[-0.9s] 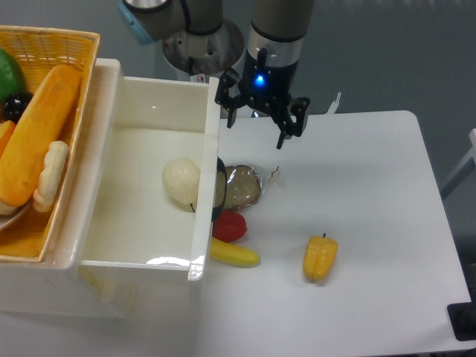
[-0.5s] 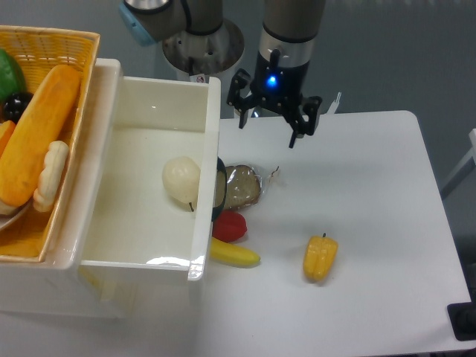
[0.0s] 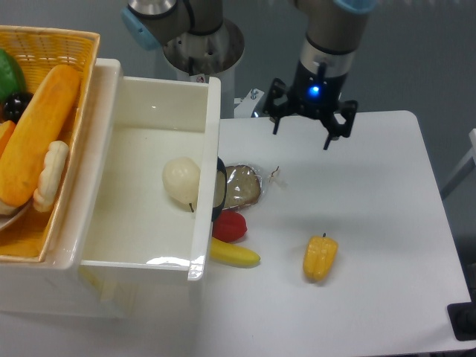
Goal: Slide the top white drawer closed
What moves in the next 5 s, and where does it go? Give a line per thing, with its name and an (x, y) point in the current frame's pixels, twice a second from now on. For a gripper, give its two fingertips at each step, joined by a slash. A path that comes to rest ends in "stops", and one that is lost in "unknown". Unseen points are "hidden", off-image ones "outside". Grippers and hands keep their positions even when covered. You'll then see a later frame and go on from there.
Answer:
top white drawer: (152, 181) (152, 181) (152, 181) (152, 181) (152, 181) (152, 181) (152, 181) (150, 181) (141, 181) (128, 181) (114, 180)
pale cream pear: (183, 181) (183, 181) (183, 181) (183, 181) (183, 181) (183, 181) (183, 181) (182, 181) (174, 183) (162, 183) (149, 181)
gripper: (324, 145)/(278, 131) (339, 150)/(295, 139) (333, 157)/(291, 148) (317, 171)/(277, 166) (296, 187)/(257, 180) (286, 195)/(248, 188) (278, 203)/(239, 197) (272, 205)/(232, 199) (265, 207)/(225, 201) (252, 209)/(212, 201) (242, 209)/(202, 199)

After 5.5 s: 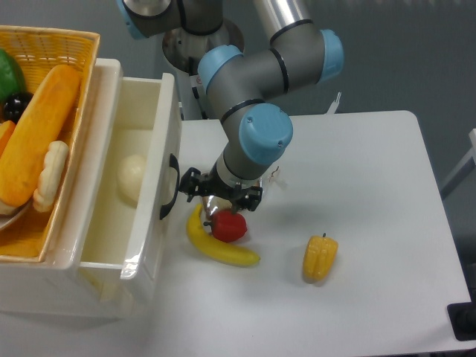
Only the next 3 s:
top white drawer: (99, 178) (83, 177) (71, 176) (64, 176) (58, 176) stops
gripper: (231, 209)/(190, 198) (215, 207)/(173, 194) (207, 208)/(165, 194) (199, 205)/(158, 190) (193, 204)/(151, 191) (198, 205)/(156, 192) (264, 202)/(219, 191)

